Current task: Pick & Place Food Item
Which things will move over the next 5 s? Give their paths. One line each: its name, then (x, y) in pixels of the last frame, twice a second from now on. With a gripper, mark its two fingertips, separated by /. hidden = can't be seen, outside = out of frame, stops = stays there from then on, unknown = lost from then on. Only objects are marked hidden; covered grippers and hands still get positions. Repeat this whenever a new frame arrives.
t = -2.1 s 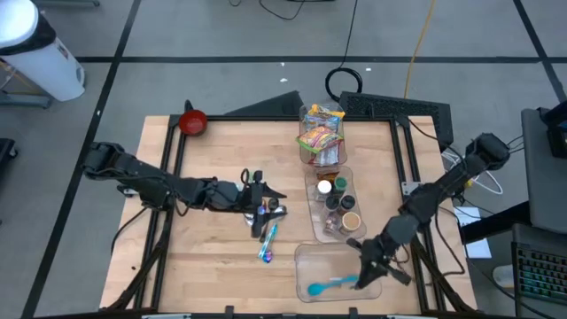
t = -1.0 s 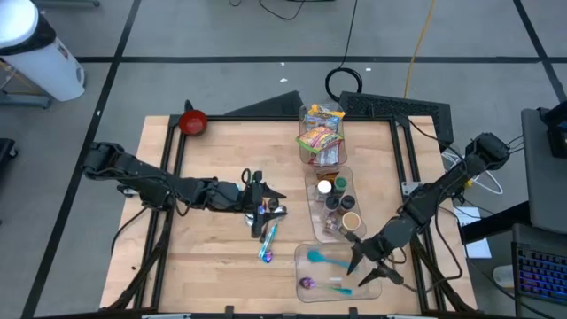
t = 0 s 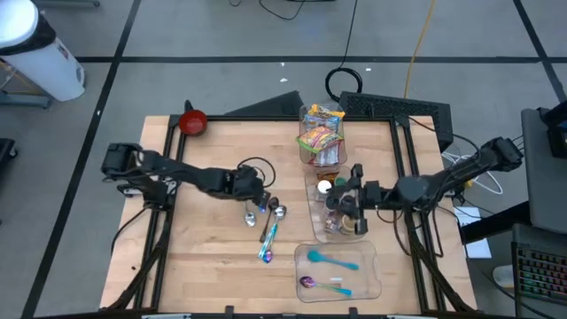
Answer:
iridescent spoon: (258, 195) (253, 193) (248, 191) (248, 185) (248, 179) (251, 178) (258, 198) (266, 218) (277, 233) (290, 238) (293, 231)
silver spoon with blue handle: (247, 202) (243, 203) (239, 204) stops
robot's left gripper: (251, 188)/(262, 193) (246, 191)/(257, 197) (252, 189)/(255, 191) (261, 183)/(262, 183) (268, 181)/(268, 182) (245, 175)/(245, 175) (241, 212)/(241, 212) (254, 225)/(253, 226) (285, 237)/(285, 238) (288, 241)/(288, 241) (292, 232)/(292, 233)
robot's right gripper: (326, 204)/(326, 192) (326, 209)/(325, 197) (326, 209)/(325, 197) (326, 209)/(325, 197) (326, 210)/(325, 198) (325, 207)/(325, 195) (323, 203)/(324, 192) (314, 216)/(314, 203) (303, 238)/(299, 218) (296, 244)/(292, 228) (295, 240)/(293, 232)

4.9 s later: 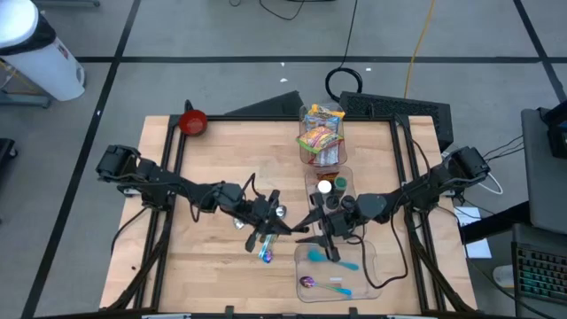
iridescent spoon: (293, 230) (294, 235) (302, 235) (336, 276) (353, 273) (352, 277) (337, 277) stops
robot's left gripper: (292, 232)/(292, 233) (292, 233)/(291, 234) (295, 220)/(291, 234) (287, 209)/(285, 225) (287, 207)/(285, 223) (287, 207)/(285, 223) (287, 207)/(285, 223) (258, 194)/(264, 205) (224, 196)/(236, 199) (227, 197)/(238, 202) (234, 199)/(235, 200)
robot's right gripper: (296, 242)/(293, 231) (294, 237)/(294, 237) (300, 236)/(300, 236) (337, 275)/(337, 275) (351, 276)/(351, 275) (354, 280)/(351, 278) (354, 287)/(342, 278) (332, 255)/(323, 240) (322, 234)/(316, 219) stops

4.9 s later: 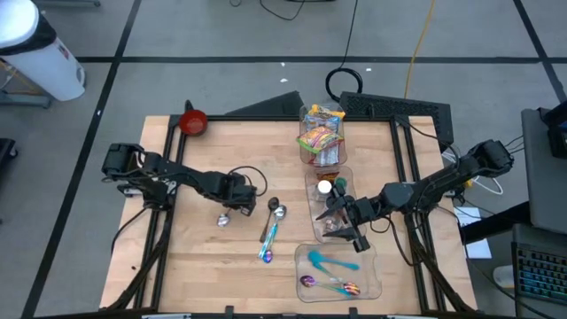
silver spoon with blue handle: (232, 205) (238, 198) (243, 191) (257, 207) (238, 208) (238, 217) (259, 219) (264, 219) (268, 219) (274, 219) (281, 220)
robot's left gripper: (234, 199)/(234, 200) (239, 193)/(240, 194) (250, 186)/(250, 187) (260, 207)/(260, 208) (241, 207)/(241, 208) (241, 216)/(240, 217) (265, 218)/(264, 220) (267, 218)/(266, 220) (267, 219)/(266, 220) (282, 219)/(282, 220) (286, 221)/(286, 223)
robot's right gripper: (322, 234)/(316, 220) (321, 235)/(316, 220) (321, 235)/(315, 220) (320, 235)/(315, 220) (319, 233)/(314, 219) (312, 222)/(310, 207) (312, 221)/(310, 207) (306, 229)/(302, 211) (288, 234)/(285, 215) (279, 232)/(277, 212) (279, 229)/(278, 216)

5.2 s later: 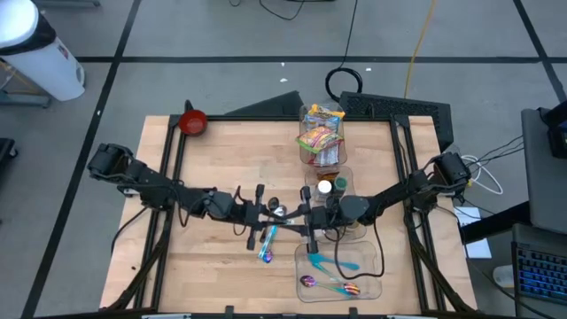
silver spoon with blue handle: (283, 220) (283, 220) (298, 230) (315, 244) (334, 260) (346, 272) (346, 272) (342, 271) (338, 271) stops
robot's left gripper: (286, 221)/(286, 223) (286, 220)/(286, 224) (287, 213)/(286, 226) (286, 211)/(285, 229) (286, 212)/(285, 229) (286, 212)/(285, 229) (286, 212)/(284, 229) (286, 212)/(284, 229) (286, 212)/(284, 229) (286, 212)/(284, 229) (274, 208)/(276, 222)
robot's right gripper: (278, 225)/(278, 220) (278, 223)/(278, 222) (290, 230)/(289, 229) (308, 244)/(308, 243) (329, 263)/(328, 262) (345, 276)/(344, 275) (346, 272)/(345, 271) (347, 271)/(346, 269) (349, 275)/(343, 266) (345, 277)/(336, 263) (330, 266)/(322, 251)

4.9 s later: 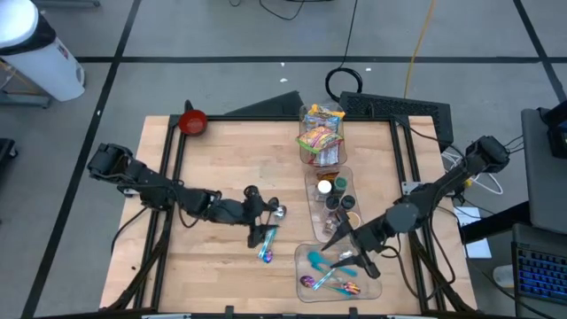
robot's left gripper: (279, 210)/(280, 226) (260, 199)/(267, 210) (264, 206)/(270, 218) (263, 203)/(269, 215) (261, 200)/(269, 210) (262, 204)/(270, 214) (259, 206)/(266, 217) (278, 227)/(280, 241) (280, 233)/(278, 248) (272, 225)/(270, 239) (266, 222)/(265, 236)
robot's right gripper: (330, 267)/(322, 252) (327, 259)/(322, 243) (340, 266)/(334, 250) stops

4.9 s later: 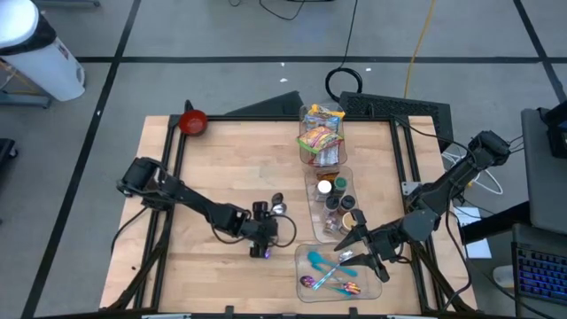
silver spoon with blue handle: (266, 224) (256, 219) (248, 217) (246, 216) (246, 216) (247, 218) (249, 220) (250, 221) (254, 215) (252, 207) (242, 216)
black spoon: (269, 211) (264, 205) (261, 202) stops
small iridescent spoon: (265, 242) (257, 239) (251, 238) stops
robot's left gripper: (267, 223)/(266, 237) (258, 217)/(258, 231) (258, 212)/(260, 226) (258, 204)/(263, 218) (251, 201)/(258, 213) (253, 212)/(258, 225) (257, 210)/(262, 223) (258, 216)/(260, 221) (263, 214)/(263, 215) (267, 207)/(267, 208) (245, 224)/(245, 224)
robot's right gripper: (340, 264)/(334, 251) (340, 264)/(334, 251) (340, 264)/(334, 251) (340, 264)/(334, 251) (339, 264)/(335, 251) (339, 264)/(335, 252) (339, 264)/(335, 252) (339, 264)/(335, 252) (339, 264)/(335, 252) (339, 264)/(335, 252) (321, 247)/(317, 235)

